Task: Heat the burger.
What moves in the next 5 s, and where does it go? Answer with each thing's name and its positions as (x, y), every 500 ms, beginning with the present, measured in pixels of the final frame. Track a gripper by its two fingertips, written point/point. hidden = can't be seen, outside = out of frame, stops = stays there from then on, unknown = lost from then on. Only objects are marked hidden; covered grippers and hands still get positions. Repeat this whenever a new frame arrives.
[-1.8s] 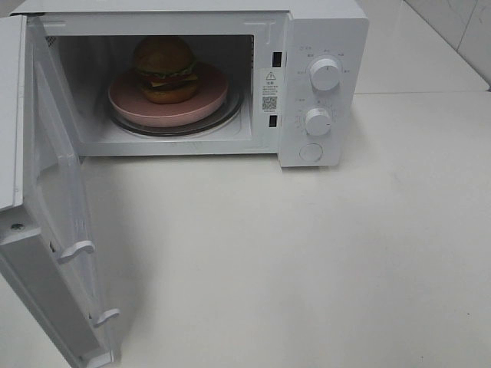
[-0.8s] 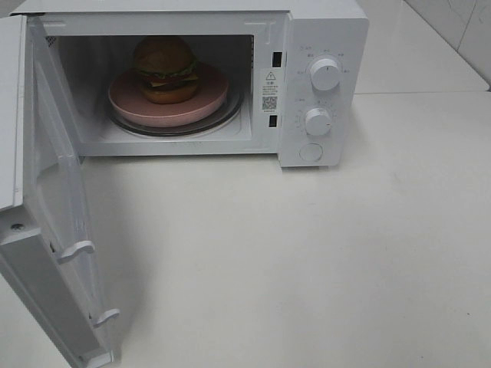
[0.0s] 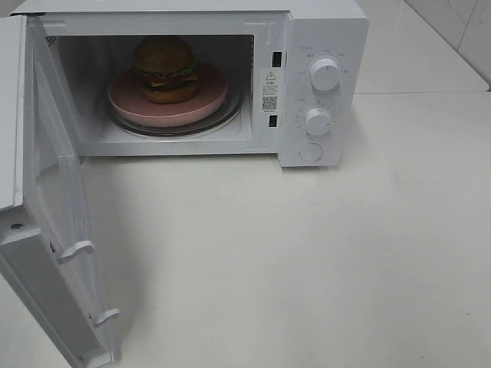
white microwave door: (46, 189) (46, 189) (46, 189) (46, 189) (46, 189) (46, 189) (77, 174) (109, 155) (143, 129) (154, 112) (157, 98)
left gripper: outside outside outside outside outside outside outside (67, 126)/(72, 135) (108, 111)/(112, 120) (140, 92)/(145, 101) (166, 70)/(170, 79)

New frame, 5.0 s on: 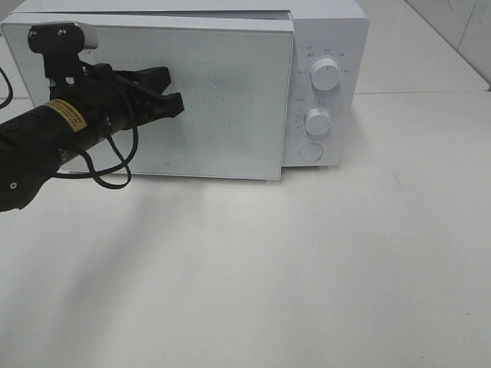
left gripper: (166, 70)/(170, 79) (213, 67)/(217, 76) (235, 61)/(239, 70) (230, 86)/(235, 94) (195, 124)/(201, 132) (160, 163)/(168, 170) (125, 202)/(134, 209) (46, 163)/(55, 167) outside outside outside

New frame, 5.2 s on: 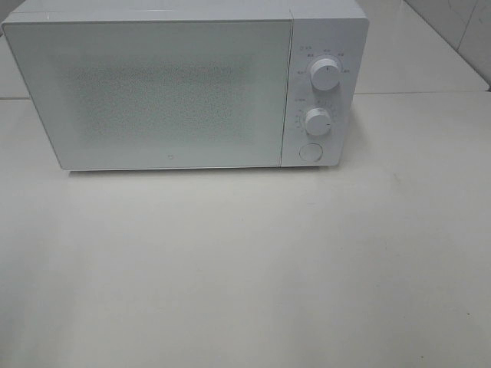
right gripper: outside outside outside outside outside outside outside outside (469, 101)/(485, 98) (435, 124)/(462, 126) (401, 143)/(437, 147)

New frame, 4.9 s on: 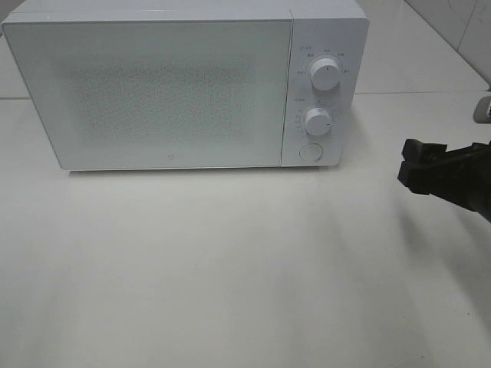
right gripper: (408, 143)/(443, 148) (375, 139)/(413, 143) (341, 135)/(383, 138) (308, 131)/(352, 133) (299, 114)/(343, 116) (294, 115)/(338, 116) (293, 115)/(335, 117) (305, 117)/(328, 117) (307, 113)/(328, 121) (311, 110)/(324, 125) (317, 109)/(318, 130)

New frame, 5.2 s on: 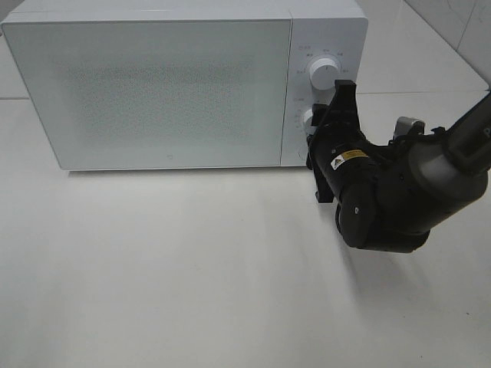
right gripper: (319, 109)/(316, 132) (319, 107)/(315, 135) (319, 106)/(314, 137) (319, 117)/(316, 158) (313, 121)/(322, 137) (298, 161)/(308, 128) (304, 215)/(315, 179) (340, 249)/(376, 211) (404, 256)/(452, 219) (459, 247)/(489, 236) outside

